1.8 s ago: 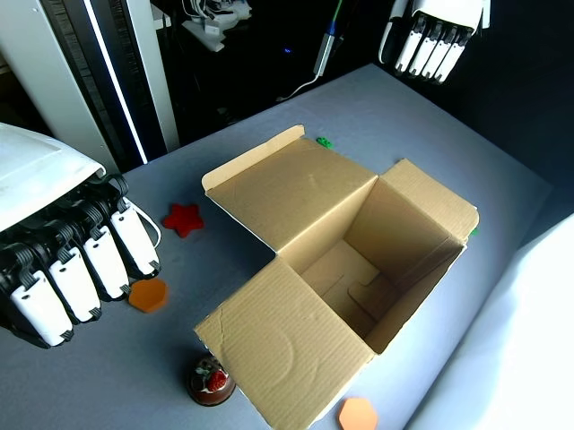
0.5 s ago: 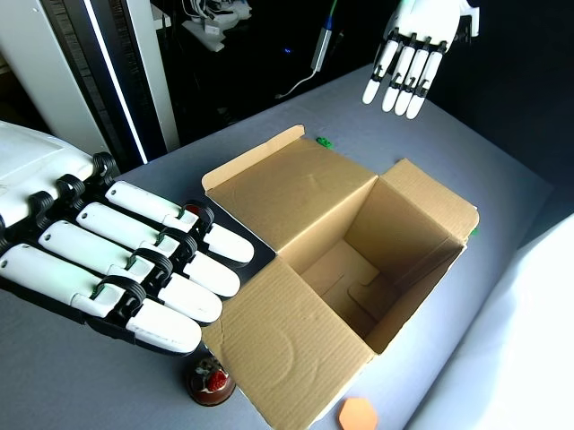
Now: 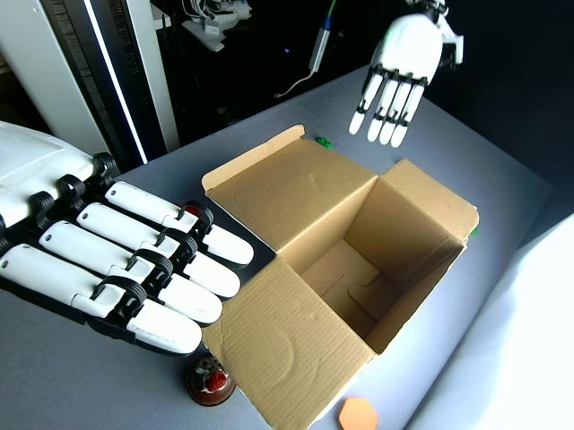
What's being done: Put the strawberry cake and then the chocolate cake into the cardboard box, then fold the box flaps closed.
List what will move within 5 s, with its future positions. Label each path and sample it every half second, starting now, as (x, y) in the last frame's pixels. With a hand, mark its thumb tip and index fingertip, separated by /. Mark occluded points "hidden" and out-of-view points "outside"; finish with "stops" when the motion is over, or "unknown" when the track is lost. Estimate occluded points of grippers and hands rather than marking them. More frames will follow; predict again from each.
left robot hand: (151, 244)/(252, 256) (148, 245)/(249, 259) (148, 245)/(250, 258) (148, 245)/(250, 257) (138, 278)/(237, 294) (136, 290)/(233, 307) (137, 288)/(235, 305) (138, 287)/(236, 304) (137, 287)/(236, 304) (124, 295)/(229, 320) (103, 316)/(196, 392)
right robot hand: (364, 95)/(352, 133) (366, 128)/(361, 166) (375, 150)/(373, 185) (385, 172)/(386, 204) (389, 182)/(393, 211) (393, 186)/(398, 211) (396, 184)/(402, 206) (406, 175)/(413, 194) (422, 155)/(425, 175) (441, 138)/(440, 159) (448, 133)/(440, 154)

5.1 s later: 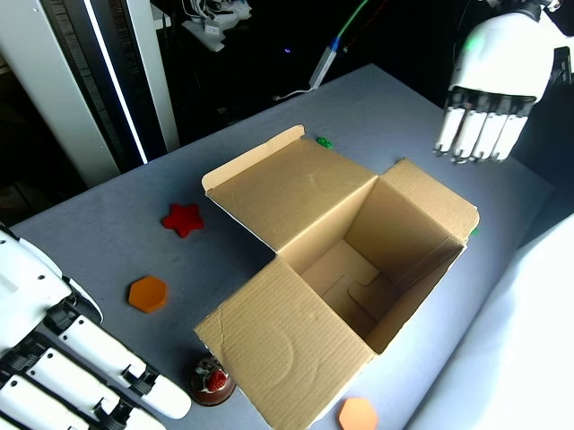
cream and red strawberry cake: hidden hidden (405, 204) (402, 214) (382, 242) (346, 272) (333, 271) stops
brown chocolate cake: (211, 380) (211, 380) (211, 380) (211, 380) (211, 380) (211, 380) (211, 380) (211, 380) (204, 373) (197, 398) (215, 419)
left robot hand: (99, 321)/(188, 409) (106, 319)/(193, 404) (113, 318)/(198, 399) (129, 329)/(207, 411) (154, 338)/(227, 418) (184, 342)/(255, 417) (197, 348)/(261, 419) (197, 348)/(259, 417) (197, 348)/(233, 401) (194, 377)/(211, 414) (208, 393)/(227, 428)
right robot hand: (449, 133)/(439, 154) (415, 165)/(402, 187) (381, 198)/(364, 221) (371, 212)/(354, 237) (365, 214)/(344, 256) (374, 193)/(359, 265) (396, 155)/(410, 232) (399, 124)/(418, 186) (388, 115)/(409, 169) (366, 118)/(387, 171) (360, 124)/(382, 175)

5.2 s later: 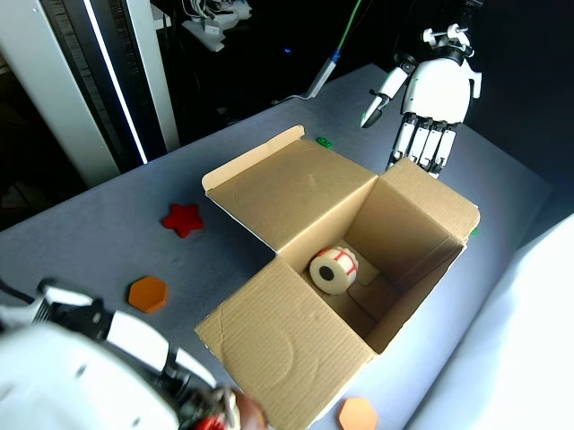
brown chocolate cake: (228, 420) hidden hidden hidden hidden hidden (316, 289) (316, 289) (316, 289) (316, 289) hidden
cardboard box with flaps: (339, 269) (339, 269) (339, 269) (339, 269) (339, 269) (339, 269) (339, 269) (338, 269) (335, 270) (338, 260) (343, 254)
left robot hand: (220, 391)/(242, 428) (278, 314)/(330, 358) (329, 227)/(366, 251) (332, 221)/(364, 241) (330, 210)/(414, 240) (312, 226)/(433, 277) (219, 289)/(297, 373) (167, 323)/(199, 412) (184, 297)/(229, 378) (221, 230)/(282, 345) (250, 176)/(330, 240)
right robot hand: (363, 126)/(387, 176) (371, 128)/(401, 170) (377, 134)/(410, 172) (378, 135)/(412, 173) (380, 136)/(414, 174) (389, 135)/(431, 177) (399, 129)/(445, 174) (390, 128)/(428, 180) (360, 133)/(383, 196) (347, 158)/(360, 220) (347, 159)/(366, 205)

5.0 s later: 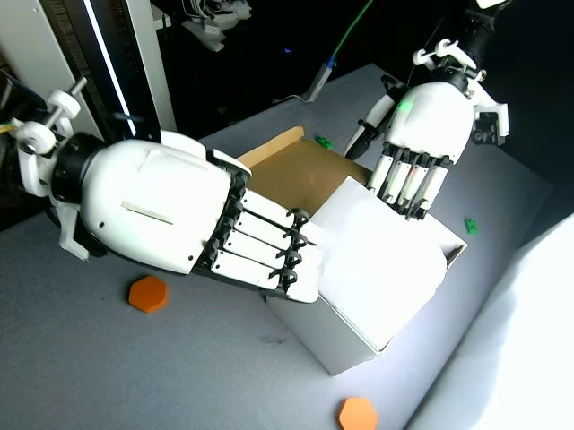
cardboard box with flaps: (343, 254) (343, 254) (343, 254) (342, 252) (342, 249) (346, 243) (359, 253) (368, 274) stops
left robot hand: (250, 176)/(330, 240) (257, 192)/(330, 252) (214, 214)/(277, 303) (189, 226)/(247, 334) (192, 226)/(250, 336) (194, 227)/(252, 338) (195, 228)/(252, 339) (196, 227)/(255, 338) (198, 225)/(257, 335) (193, 227)/(253, 334) (195, 219)/(250, 327)
right robot hand: (347, 159)/(366, 205) (387, 142)/(415, 202) (353, 122)/(366, 177) (324, 110)/(330, 159) (302, 110)/(311, 155) (293, 102)/(304, 140) (312, 106)/(323, 150) (335, 135)/(346, 203) (341, 159)/(353, 228) (352, 149)/(365, 216) (366, 114)/(386, 175)

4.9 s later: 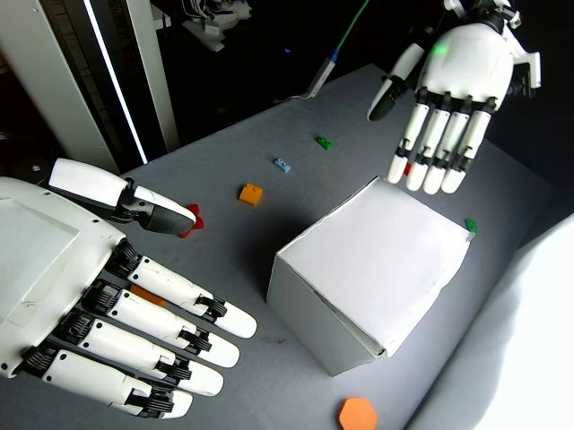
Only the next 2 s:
left robot hand: (195, 221)/(256, 329) (198, 209)/(229, 322) (188, 239)/(190, 308) (181, 258)/(168, 298) (182, 261)/(170, 293)
right robot hand: (370, 120)/(392, 182) (347, 90)/(364, 145) (341, 79)/(352, 109) (341, 71)/(349, 86) (350, 68)/(361, 82)

